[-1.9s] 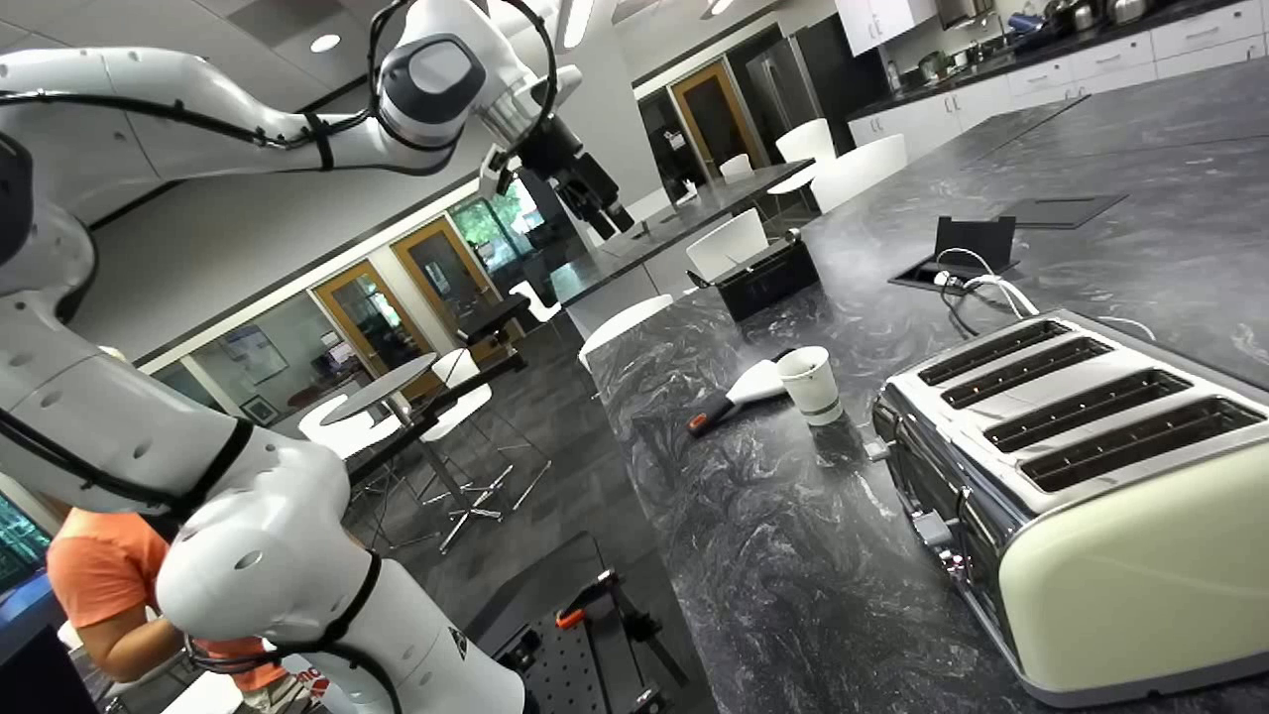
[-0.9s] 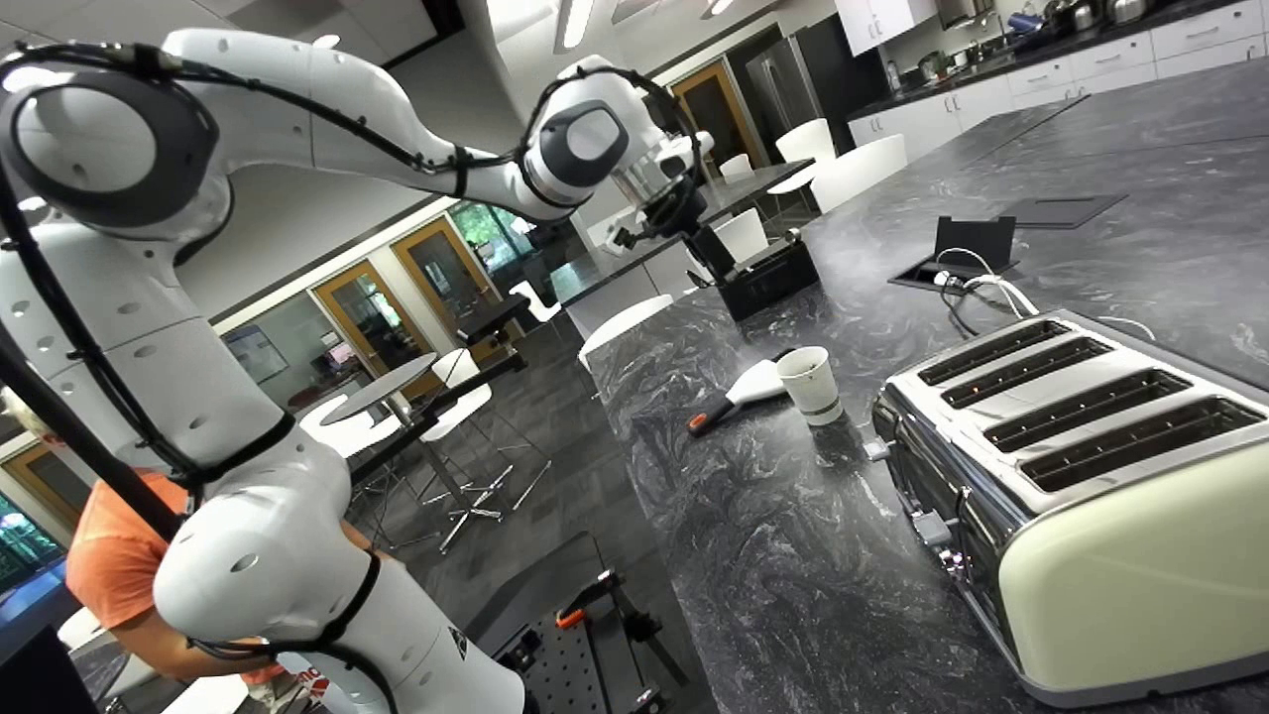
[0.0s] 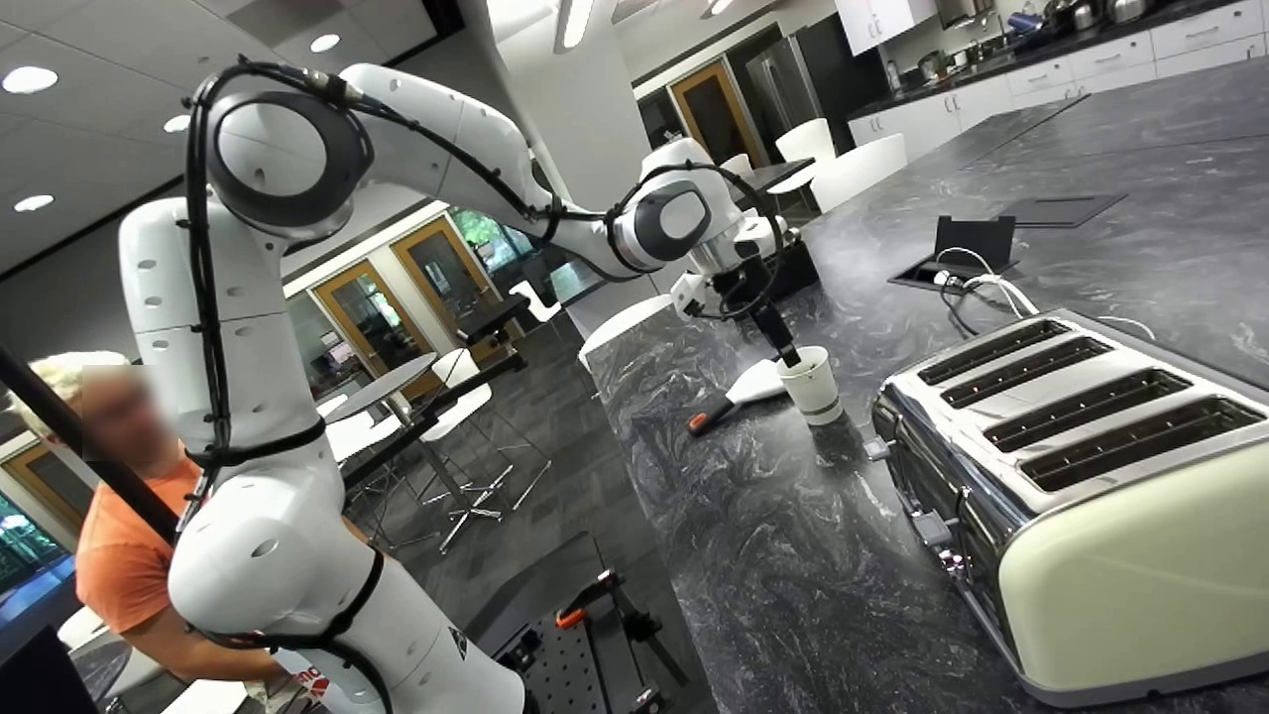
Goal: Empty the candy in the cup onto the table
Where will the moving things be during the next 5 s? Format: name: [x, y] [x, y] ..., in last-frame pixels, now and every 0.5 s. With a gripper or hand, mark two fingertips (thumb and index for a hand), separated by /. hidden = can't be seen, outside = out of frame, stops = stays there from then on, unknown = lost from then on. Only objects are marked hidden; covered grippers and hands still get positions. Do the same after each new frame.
white paper cup: [809, 385] [809, 385] [809, 385] [814, 386] [812, 378] [809, 351] [779, 374] [748, 401] [738, 440] [731, 465] [726, 473]
human hand on the left: [291, 666]/[297, 678] [300, 668]/[306, 680] [303, 666]/[309, 678] [302, 666]/[308, 678] [279, 661]/[282, 677] [269, 652]/[276, 667] outside outside outside outside outside
gripper: [795, 361]/[778, 343] [812, 375]/[795, 356] [820, 385]/[809, 368] [817, 381]/[815, 378] [813, 371]/[813, 370] [803, 330]/[803, 329] [777, 347]/[778, 347] [726, 366]/[727, 366] [724, 406]/[725, 407] [723, 433]/[724, 434] [716, 431]/[717, 433]

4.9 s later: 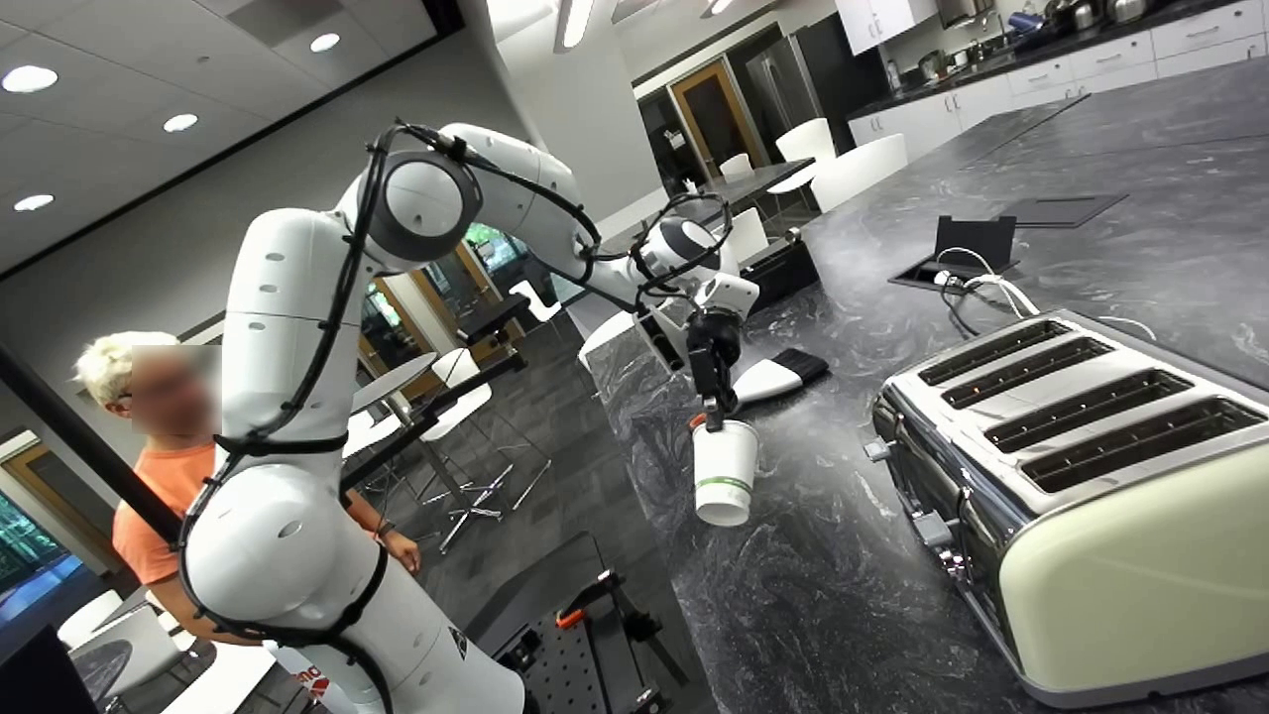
white paper cup: [724, 472] [733, 476] [743, 476] [751, 476] [748, 468] [749, 459] [750, 445] [751, 434] [744, 419] [723, 378] [724, 345]
gripper: [716, 432]/[717, 433] [728, 435]/[728, 437] [747, 440]/[747, 441] [753, 433]/[753, 435] [752, 425]/[752, 427] [755, 419]/[755, 421] [756, 403]/[756, 405] [757, 394]/[757, 396] [751, 387]/[751, 389] [725, 337]/[725, 339] [720, 319]/[719, 320]

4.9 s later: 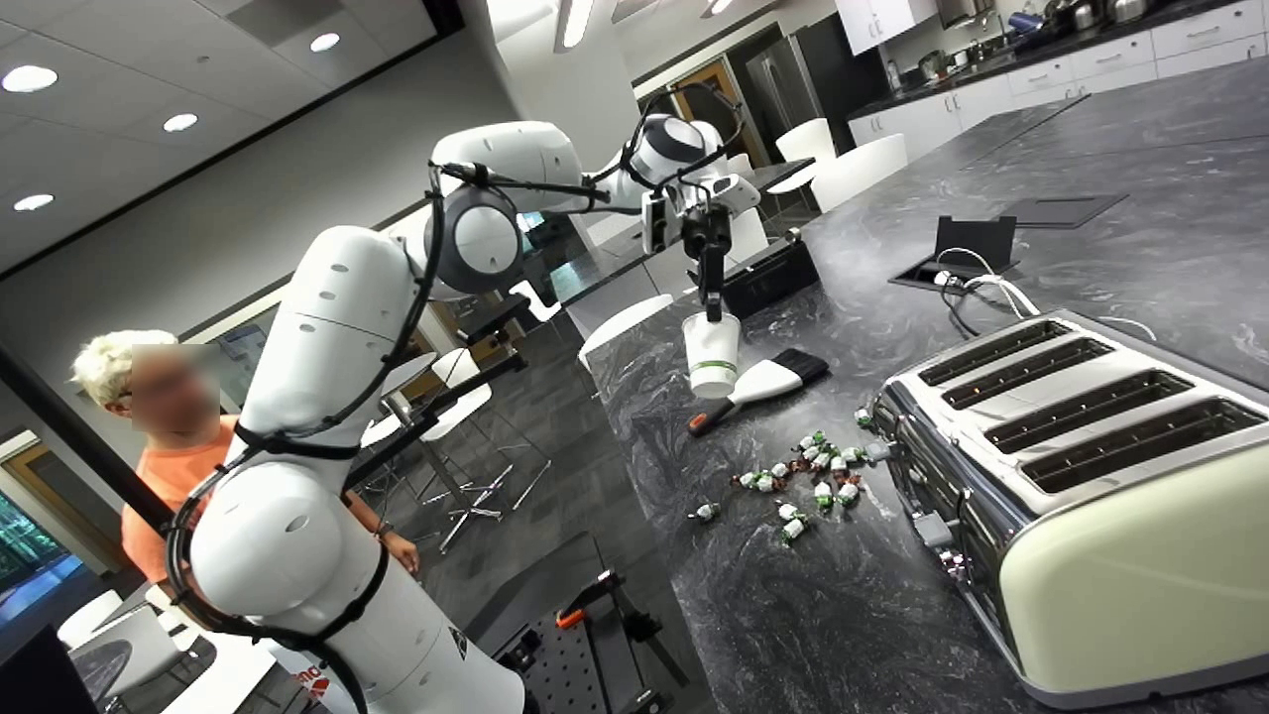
white paper cup: [712, 353] [758, 323] [815, 271] [850, 275] [849, 299] [840, 325] [837, 337] stops
gripper: [715, 322]/[715, 323] [755, 302]/[754, 302] [816, 254]/[816, 254] [854, 259]/[853, 259] [850, 288]/[850, 288] [840, 310]/[839, 310] [837, 327]/[836, 326] [841, 328]/[832, 324] [818, 277]/[797, 269] [751, 256]/[731, 257] [713, 265]/[694, 268]

